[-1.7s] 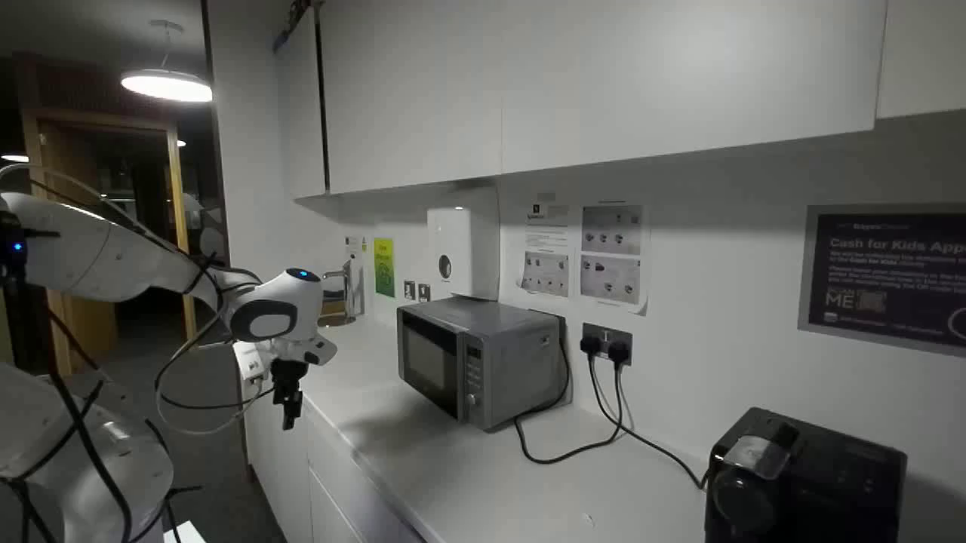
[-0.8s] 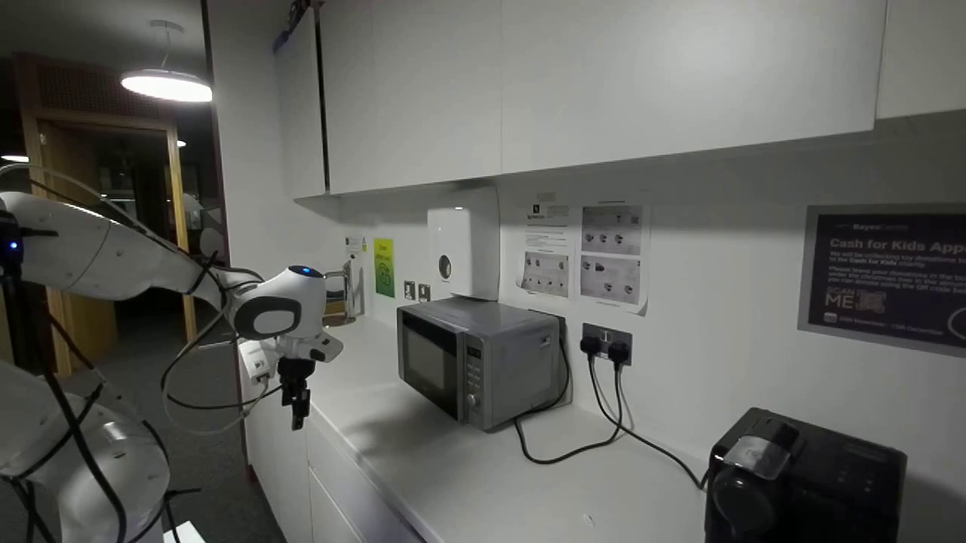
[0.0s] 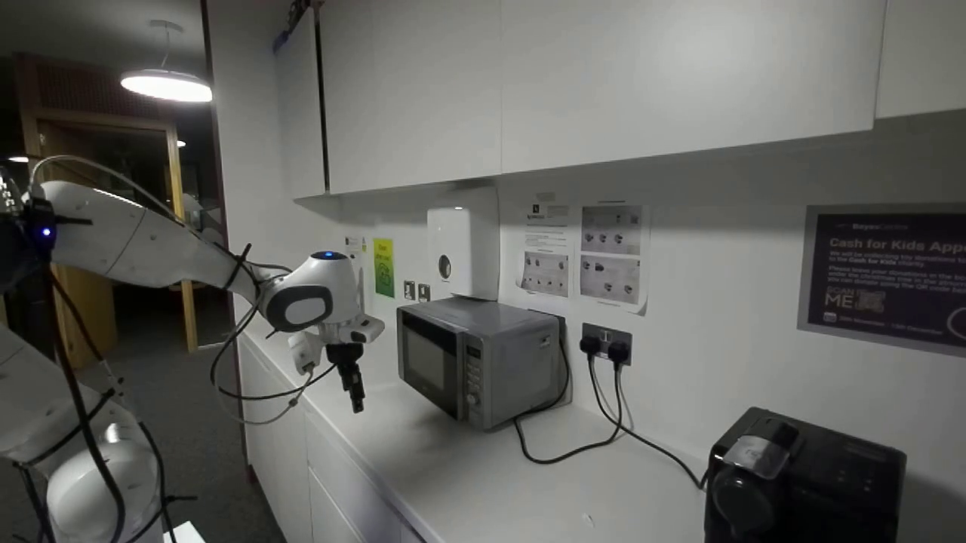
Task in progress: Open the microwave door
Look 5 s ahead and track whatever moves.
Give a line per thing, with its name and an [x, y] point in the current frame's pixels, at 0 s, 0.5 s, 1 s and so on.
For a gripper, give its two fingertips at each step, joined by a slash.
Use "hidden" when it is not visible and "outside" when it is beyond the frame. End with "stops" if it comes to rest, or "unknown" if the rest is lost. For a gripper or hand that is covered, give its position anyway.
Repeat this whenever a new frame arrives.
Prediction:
gripper: [360, 410]/[350, 391] [390, 389]/[385, 368] [399, 369]/[403, 347] [408, 355]/[419, 332] [419, 349]/[435, 326] [430, 341]/[450, 317] [436, 339]/[457, 316] [436, 335]/[458, 314] [437, 344]/[459, 323] stops

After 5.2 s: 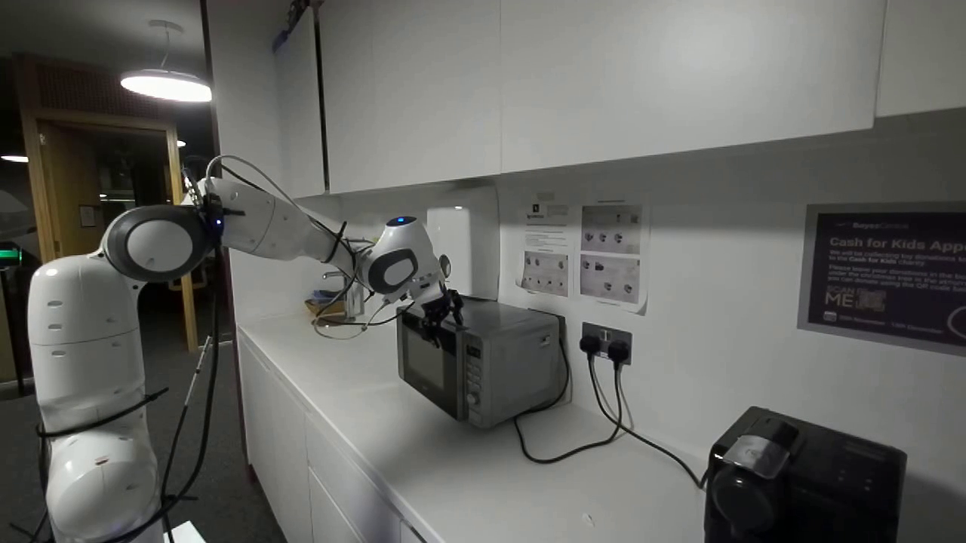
gray microwave door: [430, 362] [430, 362] [427, 363] [423, 365] [418, 366] [413, 368] [408, 370] [403, 371] [398, 371] stops
gripper: [441, 347]/[460, 326] [442, 350]/[459, 328] [440, 363]/[457, 341] [434, 360]/[451, 339] [419, 355]/[436, 335] [401, 358]/[423, 340] [394, 360]/[419, 342] [386, 356]/[413, 338] [378, 358]/[406, 340] [372, 359]/[401, 341] [367, 351]/[397, 334]

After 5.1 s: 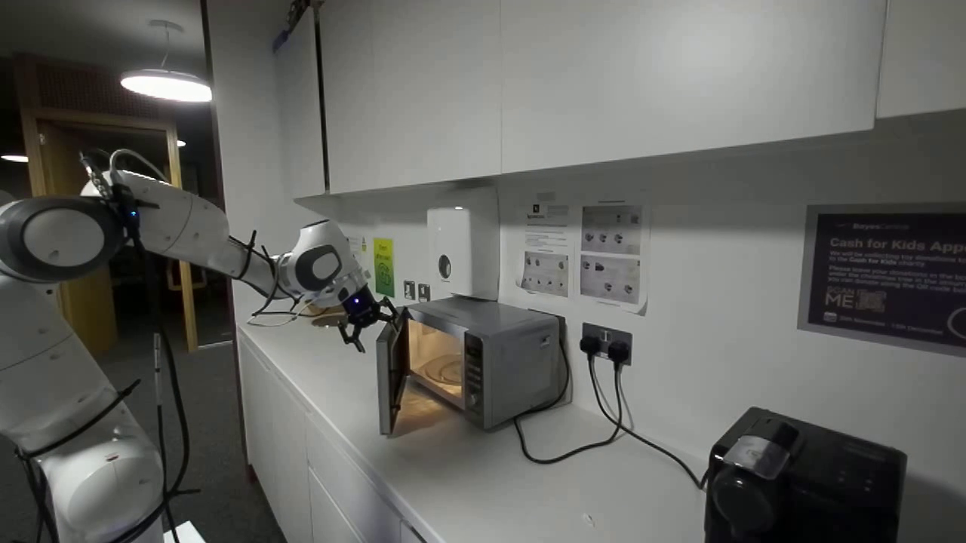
gray microwave door: [392, 371] [389, 371] [386, 371] [383, 371] [383, 371] [383, 371] [380, 371] [377, 371] [373, 370] [369, 369] [363, 368]
gripper: [366, 351]/[396, 334] [362, 350]/[393, 336] [358, 348]/[388, 336] [355, 345]/[385, 333] [355, 345]/[385, 333] [354, 346]/[385, 335] [347, 341]/[378, 335] [342, 343]/[373, 338] [335, 343]/[366, 341] [333, 341]/[364, 340] [328, 337]/[359, 335]

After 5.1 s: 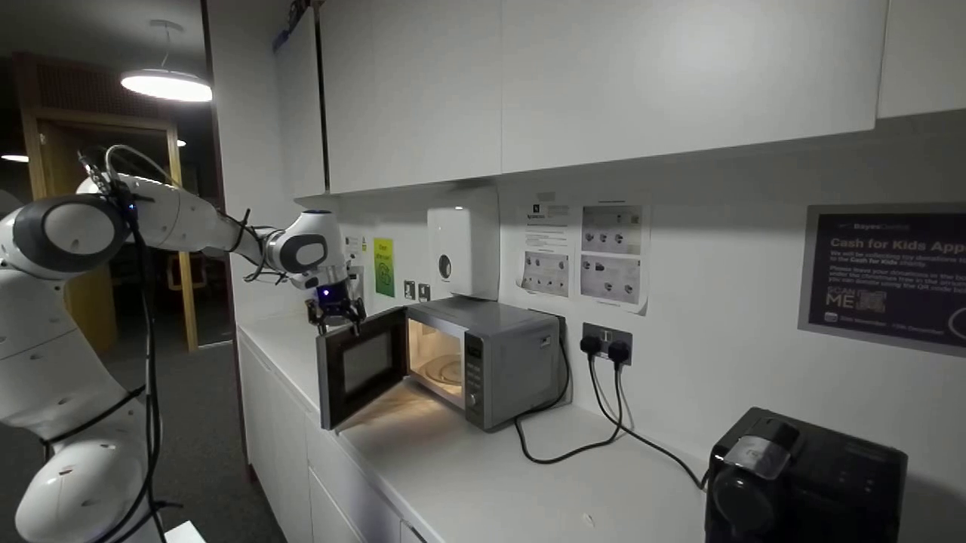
gripper: [327, 336]/[358, 335] [324, 335]/[355, 332] [323, 333]/[353, 331] [321, 331]/[350, 332] [320, 332]/[350, 333] [324, 340]/[350, 345] [322, 339]/[346, 344] [326, 333]/[350, 335] [330, 327]/[353, 328] [333, 320]/[356, 320] [333, 312]/[356, 310]

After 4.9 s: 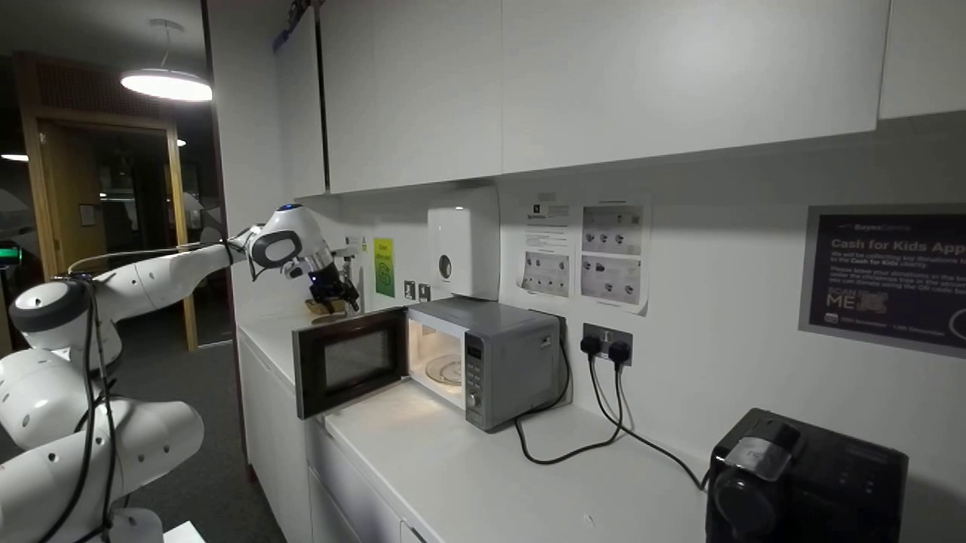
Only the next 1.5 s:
gripper: [334, 314]/[356, 312] [333, 303]/[355, 300] [333, 293]/[354, 289] [333, 285]/[354, 280]

